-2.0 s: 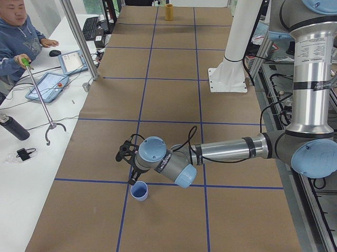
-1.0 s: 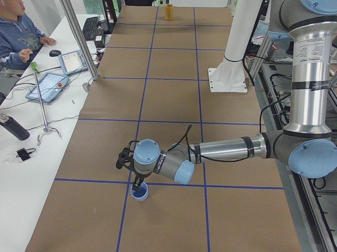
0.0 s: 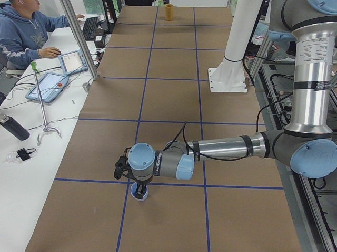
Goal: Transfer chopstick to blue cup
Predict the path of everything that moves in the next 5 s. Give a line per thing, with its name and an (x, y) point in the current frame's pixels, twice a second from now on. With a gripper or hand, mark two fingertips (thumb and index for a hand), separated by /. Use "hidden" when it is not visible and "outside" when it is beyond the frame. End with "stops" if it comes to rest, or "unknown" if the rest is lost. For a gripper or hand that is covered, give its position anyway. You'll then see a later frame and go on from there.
blue cup: (140, 191) (140, 191) (140, 191) (140, 191) (140, 191) (140, 191) (140, 176) (140, 153) (141, 129) (147, 92) (151, 71)
hand on the right: (81, 21)/(85, 17) (82, 22)/(85, 16) (82, 22)/(86, 17) (83, 22)/(88, 17) (86, 23)/(91, 19) (88, 23)/(94, 20) (89, 23)/(95, 21) (88, 23)/(95, 21) (88, 24)/(94, 22) (84, 26)/(88, 24) (82, 28)/(86, 26)
robot's left gripper: (141, 194)/(147, 174) (136, 208)/(142, 188) (131, 206)/(134, 186) (131, 205)/(135, 186) (136, 210)/(139, 191) (138, 212)/(140, 193) (139, 206)/(140, 196) (138, 180)/(138, 179) (138, 133)/(138, 132) (150, 90)/(150, 90) (151, 70)/(150, 70)

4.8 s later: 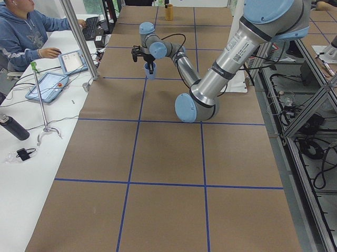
robot's left gripper: (151, 75)/(151, 74) (151, 69)/(151, 69) (152, 73)/(152, 73) (154, 74)/(154, 74) (155, 75)/(155, 73) (154, 70)/(154, 62) (152, 79)/(153, 69) (139, 102)/(143, 91) (134, 111)/(139, 100) stops
robot's right gripper: (165, 8)/(164, 5) (164, 8)/(164, 5) (164, 8)/(164, 5) (164, 8)/(164, 5) (164, 8)/(164, 5) (164, 8)/(164, 5) (165, 8)/(165, 4) (166, 3)/outside (161, 1)/outside (159, 1)/outside (159, 2)/(159, 1)

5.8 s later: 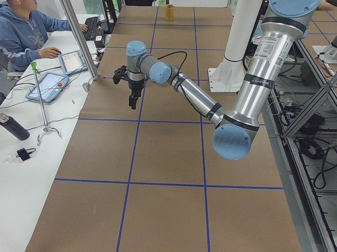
pink chopstick: hidden hidden hidden hidden (147, 11) (145, 27) (147, 36) (148, 45) (149, 53) (150, 58) (151, 62)
robot's left gripper: (134, 109)/(139, 98) (134, 109)/(138, 98) (133, 112)/(138, 101) (125, 126)/(133, 114) (126, 138)/(134, 125) (126, 145)/(134, 131) stops
robot's right gripper: outside outside outside outside (139, 0)/outside (137, 15)/(138, 14) (137, 26)/(137, 26) (137, 39)/(138, 39) (140, 42)/(141, 42) (143, 47)/(144, 46) (143, 51)/(144, 50)

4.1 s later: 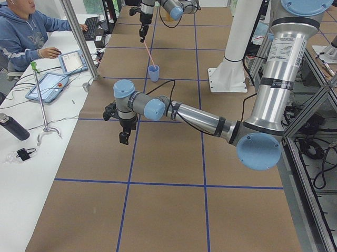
pink chopstick: (150, 55) (150, 59) (151, 63) (150, 64) stops
robot's left gripper: (126, 144)/(134, 131) (126, 144)/(134, 130) (126, 143)/(133, 130) (126, 143)/(133, 130) (126, 143)/(133, 130) (126, 143)/(133, 130) (127, 146)/(134, 133) (130, 154)/(136, 140) (128, 166)/(133, 150) (130, 172)/(133, 155) (130, 157)/(132, 140)
robot's right gripper: (141, 43)/(141, 42) (144, 47)/(144, 47) (143, 51)/(144, 51) (143, 51)/(145, 48) (143, 32)/(147, 28) (148, 19)/(150, 14) (155, 12)/(154, 7) (157, 10)/(156, 5) (158, 9)/(157, 5) (160, 9)/(160, 4) (160, 10)/(160, 5)

